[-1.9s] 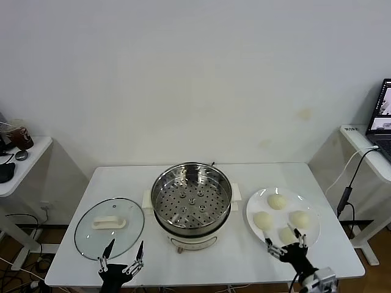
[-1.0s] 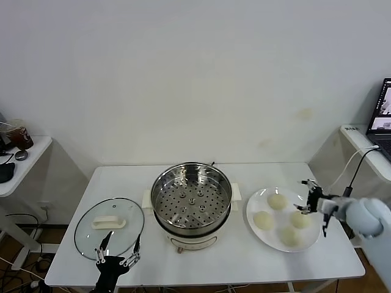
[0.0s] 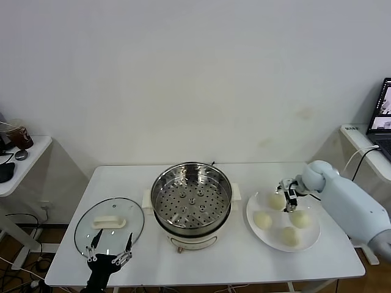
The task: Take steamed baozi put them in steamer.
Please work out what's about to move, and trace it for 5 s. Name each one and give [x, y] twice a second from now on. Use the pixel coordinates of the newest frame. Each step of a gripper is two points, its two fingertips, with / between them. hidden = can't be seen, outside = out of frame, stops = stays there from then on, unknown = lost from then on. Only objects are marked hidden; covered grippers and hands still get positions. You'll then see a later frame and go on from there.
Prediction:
white baozi: [277, 201] [277, 197] [277, 193] [244, 179] [204, 162] [191, 178] [191, 183] stops
left gripper: [103, 228]/[132, 232] [101, 228]/[130, 231] [99, 227]/[129, 231] [93, 224]/[123, 227] [86, 220]/[117, 223] [78, 220]/[110, 222] [75, 220]/[107, 222] [74, 219]/[106, 221] [72, 219]/[104, 221] [70, 219]/[102, 221] [68, 219]/[101, 221]
right gripper: [283, 211]/[276, 192] [281, 204]/[275, 189] [279, 198]/[274, 186] [248, 184]/[241, 172] [210, 167]/[199, 155] [200, 179]/[184, 173] [201, 183]/[184, 179] [205, 179]/[182, 171] [225, 191]/[205, 178] [250, 206]/[234, 188] [274, 222]/[264, 199]

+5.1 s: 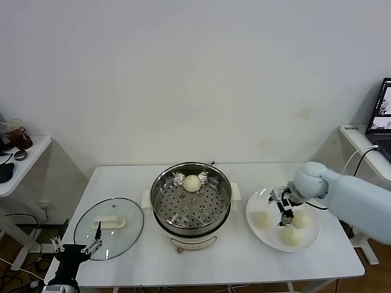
white baozi: [263, 220] [263, 220] [262, 219] [264, 199] [237, 175] [190, 177] [170, 192] [167, 197] stops
left gripper: [68, 219]/[100, 221] [65, 219]/[98, 222] [65, 220]/[98, 222] [69, 215]/[101, 218] [71, 210]/[103, 213] [68, 209]/[100, 211] [66, 210]/[98, 212] [66, 209]/[98, 211] [69, 207]/[101, 209] stops
right gripper: [279, 225]/[269, 201] [271, 228]/[260, 207] [266, 226]/[259, 211] [268, 205]/[262, 191] [243, 181]/[237, 166] [197, 183]/[189, 169] [176, 198]/[165, 185] [180, 200]/[169, 184] [221, 196]/[208, 175] [280, 215]/[266, 188] [303, 235]/[290, 210]

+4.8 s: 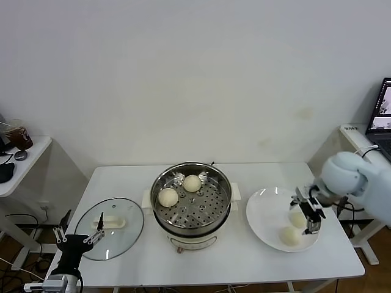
white baozi: [290, 236] [289, 235] [289, 235] [289, 235] [285, 215] [253, 185] [208, 185] [195, 206] [190, 215] stops
left gripper: [70, 209]/[103, 212] [68, 210]/[100, 212] [65, 211]/[98, 213] [62, 212]/[95, 214] [62, 210]/[96, 212] [62, 207]/[96, 209] [59, 207]/[93, 209] [57, 208]/[90, 210] [55, 208]/[89, 210] [55, 207]/[90, 208] [64, 205]/[97, 207]
right gripper: [304, 234]/[290, 208] [301, 237]/[289, 214] [297, 239]/[288, 220] [293, 242]/[287, 226] [289, 221]/[283, 207] [259, 189]/[251, 175] [218, 187]/[205, 175] [204, 205]/[189, 199] [203, 208]/[179, 202] [218, 192]/[189, 178] [269, 190]/[251, 167]

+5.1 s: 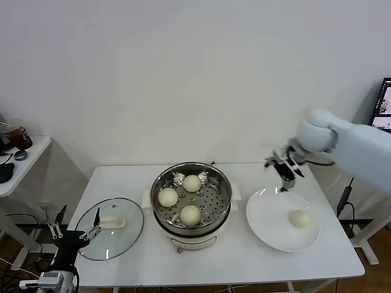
white baozi: [299, 219] [299, 219] [299, 219] [299, 219] [300, 210] [270, 172] [248, 171] [231, 183] [214, 194] [211, 196] [211, 196]
left gripper: [66, 204]/[99, 207] [65, 210]/[98, 212] [63, 210]/[96, 212] [61, 211]/[94, 213] [62, 210]/[95, 212] [68, 206]/[100, 208] [68, 205]/[100, 208] [66, 206]/[98, 208] [64, 206]/[97, 208] [66, 206]/[98, 208] [72, 208]/[103, 210]
right gripper: [280, 191]/[265, 166] [310, 217]/[301, 192] [310, 225]/[303, 201] [304, 225]/[297, 207] [304, 216]/[299, 202] [274, 178]/[269, 163] [253, 178]/[246, 163] [236, 190]/[228, 175] [219, 202]/[209, 186] [216, 203]/[206, 182] [216, 192]/[214, 166]

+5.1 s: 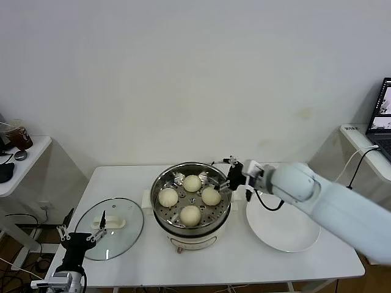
glass lid with cream handle: [109, 228] [109, 228] [109, 228] [109, 228] [109, 228] [109, 228] [103, 228] [89, 217] [104, 208] [139, 201] [175, 194]
left gripper: [73, 208]/[104, 210] [83, 207]/[114, 209] [71, 207]/[97, 215] [92, 211]/[101, 224] [103, 207]/[105, 223] [108, 205]/[108, 215] [104, 206]/[103, 213] [85, 194]/[86, 200] [98, 183]/[99, 190] [135, 176]/[136, 184] [172, 169]/[172, 177]
right gripper: [216, 189]/[216, 163] [232, 178]/[251, 157] [293, 191]/[324, 184] [305, 210]/[338, 210] [302, 224]/[332, 224] [295, 229]/[324, 229] [286, 234]/[315, 233] [272, 238]/[299, 235] [264, 240]/[290, 236] [260, 240]/[286, 235] [256, 240]/[282, 235]

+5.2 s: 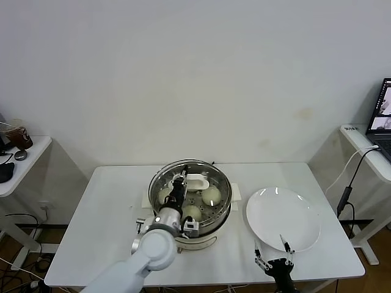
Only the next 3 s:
left gripper: [186, 167]/[186, 175] [190, 168]/[189, 176] [190, 169]/[190, 177] [173, 181]/[185, 193] [156, 192]/[180, 209] [124, 225]/[152, 234] [107, 256]/[136, 258]
right gripper: [255, 240]/[280, 235] [254, 239]/[279, 234] [252, 240]/[278, 234] [252, 240]/[277, 235] [251, 241]/[277, 236] [247, 246]/[272, 241] [242, 253]/[268, 247]

